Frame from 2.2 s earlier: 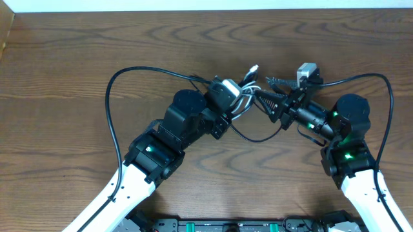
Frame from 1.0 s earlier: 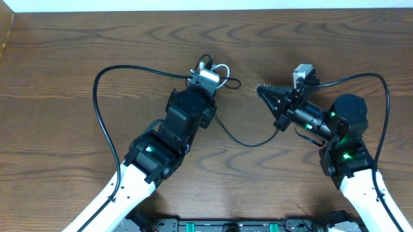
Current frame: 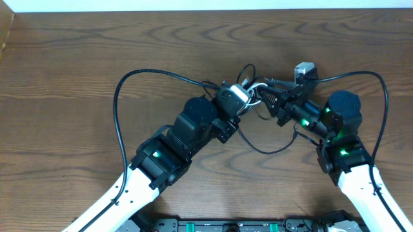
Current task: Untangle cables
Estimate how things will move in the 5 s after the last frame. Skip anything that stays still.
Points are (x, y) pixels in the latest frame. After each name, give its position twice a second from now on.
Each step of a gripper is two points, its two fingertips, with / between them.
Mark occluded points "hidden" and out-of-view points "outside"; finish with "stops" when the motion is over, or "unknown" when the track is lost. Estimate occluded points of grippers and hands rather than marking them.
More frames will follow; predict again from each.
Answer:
white cable: (254, 92) (254, 88) (254, 84) (253, 86) (250, 98) (247, 108) (244, 119) (243, 125) (249, 112) (252, 103) (250, 102)
black cable: (249, 107) (248, 106) (247, 105) (245, 106) (243, 109) (247, 116) (251, 124) (255, 129) (260, 122) (261, 117) (260, 115)
robot's left gripper: (239, 98)/(240, 100) (237, 97)/(239, 99) (232, 94)/(233, 95) (231, 94)/(232, 96) (229, 104)/(231, 106) (230, 114)/(231, 115) (237, 124)/(237, 126) (238, 116)/(241, 127) (226, 97)/(241, 131) (220, 93)/(243, 117) (217, 91)/(243, 107)
robot's right gripper: (259, 88)/(266, 83) (280, 86)/(290, 87) (267, 84)/(278, 82) (253, 94)/(263, 85) (250, 104)/(262, 85) (247, 113)/(256, 92) (245, 128)/(249, 108) (247, 120)/(247, 120) (260, 101)/(260, 101) (263, 95)/(263, 95) (263, 92)/(263, 92)

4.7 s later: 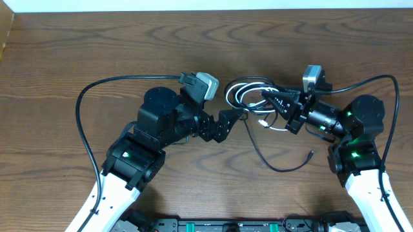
white cable: (252, 101) (249, 102) (250, 100) (252, 98) (245, 93) (246, 94) (239, 97) (232, 101) (231, 101) (235, 100) (238, 99)
black cable: (261, 115) (259, 115) (259, 114) (259, 113) (254, 108) (254, 109) (248, 113) (241, 118) (240, 119) (242, 118) (245, 117)
robot's left gripper: (217, 92)/(242, 111) (219, 93)/(241, 105) (231, 97)/(233, 98) (233, 95)/(242, 101) (234, 91)/(241, 96) (236, 91)/(237, 92) (237, 91)/(238, 92) (220, 84)/(221, 85) (223, 81)/(224, 82) (228, 81)/(229, 82) (235, 84)/(235, 86)
robot's right gripper: (264, 92)/(264, 92) (261, 93)/(261, 93) (262, 91)/(262, 91) (263, 90)/(263, 90) (257, 89)/(257, 89) (257, 89)/(257, 89) (250, 100)/(258, 85) (254, 101)/(263, 88) (253, 110)/(259, 98) (250, 118)/(256, 102) (250, 110)/(251, 108)

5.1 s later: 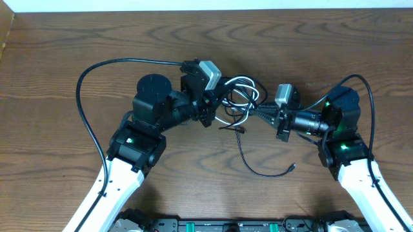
white cable: (239, 99) (228, 97) (218, 98) (214, 94) (208, 95) (203, 97) (215, 89) (226, 95) (228, 97) (227, 99) (225, 101)
black cable: (245, 117) (239, 114) (235, 113) (236, 109) (231, 108) (218, 110) (216, 105) (227, 107) (229, 108) (229, 109) (226, 111)
robot's left gripper: (233, 83)/(234, 85) (212, 75)/(214, 76) (195, 78)/(197, 78) (194, 81)/(195, 81) (184, 80)/(185, 80) (184, 78)/(185, 78) (209, 69)/(210, 70) (218, 74)/(219, 75) (221, 77)/(222, 77) (223, 78)/(224, 78) (202, 82)/(204, 82)
robot's right gripper: (250, 109)/(250, 109) (249, 113)/(249, 113) (249, 109)/(249, 109) (254, 91)/(254, 91) (270, 73)/(270, 73) (268, 78)/(281, 73) (259, 95)/(271, 83) (240, 112)/(247, 96) (240, 109)/(242, 104) (239, 108)/(239, 108) (241, 97)/(241, 97)

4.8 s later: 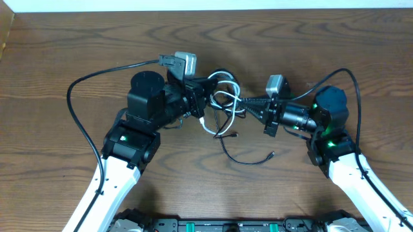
black cable: (228, 111) (223, 111) (221, 110) (221, 110) (220, 109) (220, 109) (224, 110) (227, 111) (223, 112) stops
robot's left gripper: (213, 80)/(214, 81) (195, 82)/(196, 82) (191, 83)/(193, 83) (191, 83)/(192, 83) (201, 75)/(203, 75) (205, 76)/(206, 76) (214, 78)/(215, 78) (217, 81)/(218, 81) (198, 84)/(199, 84) (191, 82)/(192, 82) (193, 83)/(194, 82)
robot's right gripper: (239, 102)/(239, 102) (255, 86)/(255, 86) (278, 77)/(278, 77) (281, 93)/(281, 93) (281, 106)/(281, 106) (263, 112)/(273, 105) (245, 112)/(255, 96) (248, 98)/(248, 98) (255, 83)/(255, 83) (250, 93)/(250, 93) (237, 106)/(237, 106)

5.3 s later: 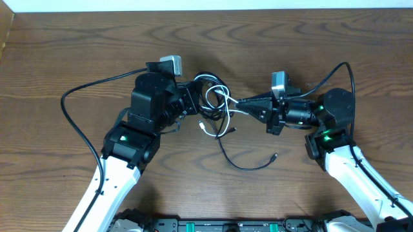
white cable: (219, 103) (221, 100) (224, 93) (232, 86) (234, 85) (238, 90) (247, 97) (256, 100) (241, 92) (220, 85) (186, 83)
black cable: (220, 112) (219, 113) (224, 105) (231, 100) (233, 100) (240, 101) (251, 101) (267, 98) (257, 90) (235, 86) (221, 84)
robot's left gripper: (200, 83)/(201, 83) (196, 83)/(197, 83) (210, 68)/(211, 69) (220, 59)/(221, 59) (223, 62)/(224, 62) (224, 62)/(224, 63) (246, 74)/(247, 74) (252, 80)/(253, 81) (213, 60)/(214, 60) (188, 53)/(189, 53) (171, 49)/(172, 49)
robot's right gripper: (238, 105)/(238, 105) (252, 87)/(252, 87) (253, 95)/(253, 95) (249, 109)/(255, 104) (248, 98)/(257, 88) (243, 96)/(253, 81) (245, 81)/(261, 70) (284, 71)/(308, 73) (307, 75)/(336, 84) (306, 81)/(335, 90) (306, 84)/(335, 93)

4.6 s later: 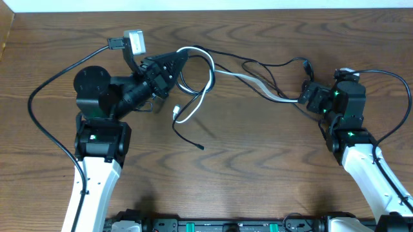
white cable: (216, 84) (178, 83) (154, 77) (152, 78) (161, 83) (181, 92) (201, 102) (214, 107) (223, 107) (228, 110) (231, 111)
black cable: (231, 85) (218, 84) (205, 82) (203, 85) (206, 89) (214, 93) (221, 98) (225, 101) (233, 101) (235, 103) (236, 105)
robot's left gripper: (185, 53)/(185, 53) (164, 47)/(164, 47) (141, 43)/(142, 43) (139, 42)/(140, 42) (140, 44)/(140, 44) (159, 54)/(160, 54) (204, 71)/(205, 72) (222, 80)/(222, 80) (231, 87)/(232, 88) (233, 89)/(233, 90) (233, 90)/(234, 91)
robot's right gripper: (306, 82)/(335, 91) (304, 84)/(334, 93) (297, 89)/(328, 90) (267, 111)/(287, 91) (261, 131)/(268, 103) (261, 114)/(267, 90) (232, 114)/(237, 97) (234, 97)/(242, 85) (243, 84)/(256, 82) (261, 83)/(280, 86) (262, 83)/(281, 85)

